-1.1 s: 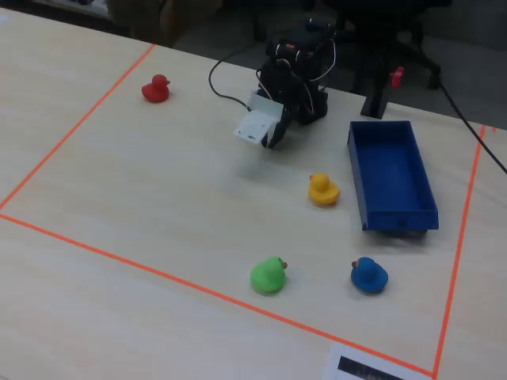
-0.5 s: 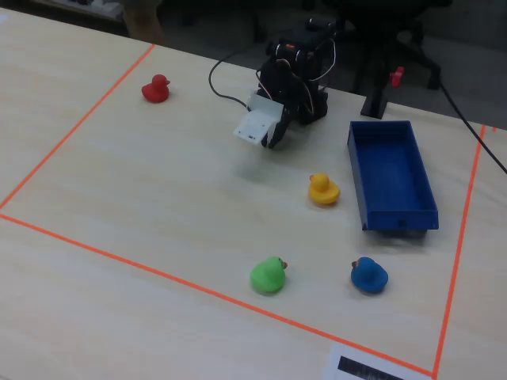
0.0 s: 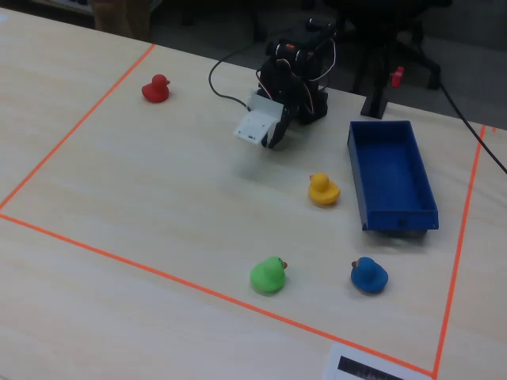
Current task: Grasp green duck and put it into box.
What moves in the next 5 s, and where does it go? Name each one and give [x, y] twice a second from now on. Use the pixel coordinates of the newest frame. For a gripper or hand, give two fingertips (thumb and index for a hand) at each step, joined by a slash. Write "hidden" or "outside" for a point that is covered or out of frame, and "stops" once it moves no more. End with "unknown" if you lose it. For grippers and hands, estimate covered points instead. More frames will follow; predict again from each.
gripper: [267, 148]/[267, 148] [267, 148]/[267, 148] [269, 149]/[269, 149] [256, 142]/[267, 147] [235, 159]/[259, 167] [253, 214]/[277, 222] [272, 255]/[298, 264] [270, 273]/[296, 282] [249, 271]/[274, 280] [257, 277]/[281, 286] [261, 278]/[267, 280]

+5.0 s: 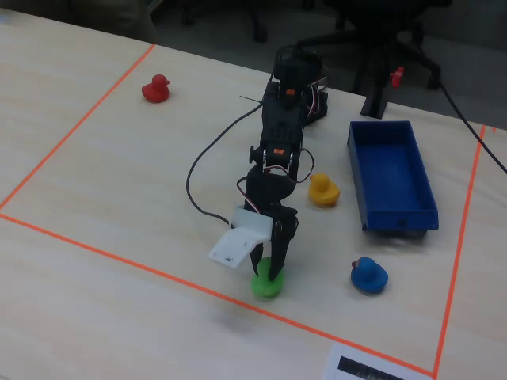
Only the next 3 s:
green rubber duck: [267, 279] [359, 167] [388, 134] [373, 145] [368, 142] stops
human hand: outside outside outside outside [22, 7]/[8, 13] [26, 14]/[13, 21] [25, 31]/[10, 38]
gripper: [261, 278]/[267, 280] [358, 158]/[365, 159] [383, 137]/[390, 138] [362, 147]/[387, 149] [274, 115]/[274, 115] [247, 149]/[247, 149] [273, 151]/[273, 151]

